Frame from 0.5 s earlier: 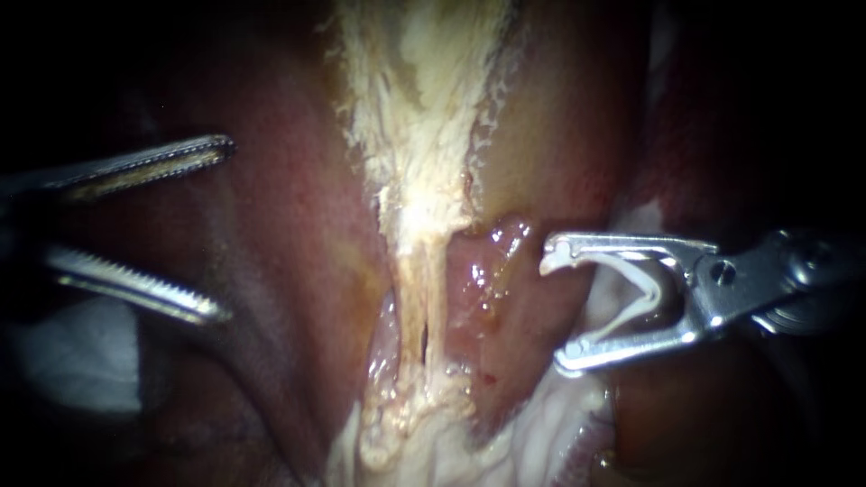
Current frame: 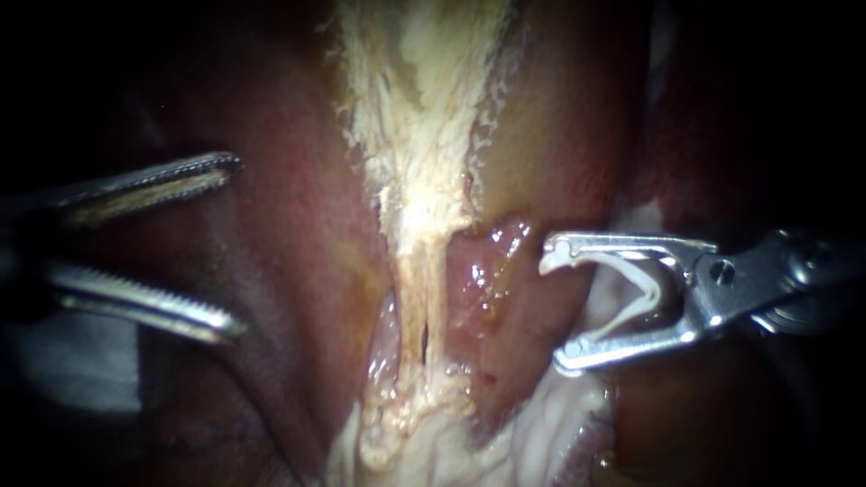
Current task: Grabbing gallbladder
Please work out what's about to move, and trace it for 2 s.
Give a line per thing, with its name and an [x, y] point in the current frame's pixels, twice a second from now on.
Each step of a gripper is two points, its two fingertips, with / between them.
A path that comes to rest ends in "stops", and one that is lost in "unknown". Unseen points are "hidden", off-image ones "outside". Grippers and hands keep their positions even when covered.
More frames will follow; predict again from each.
left gripper: [238, 162]/[242, 331] [295, 173]/[309, 298] [352, 184]/[375, 265] [381, 182]/[405, 233] [392, 174]/[403, 195]

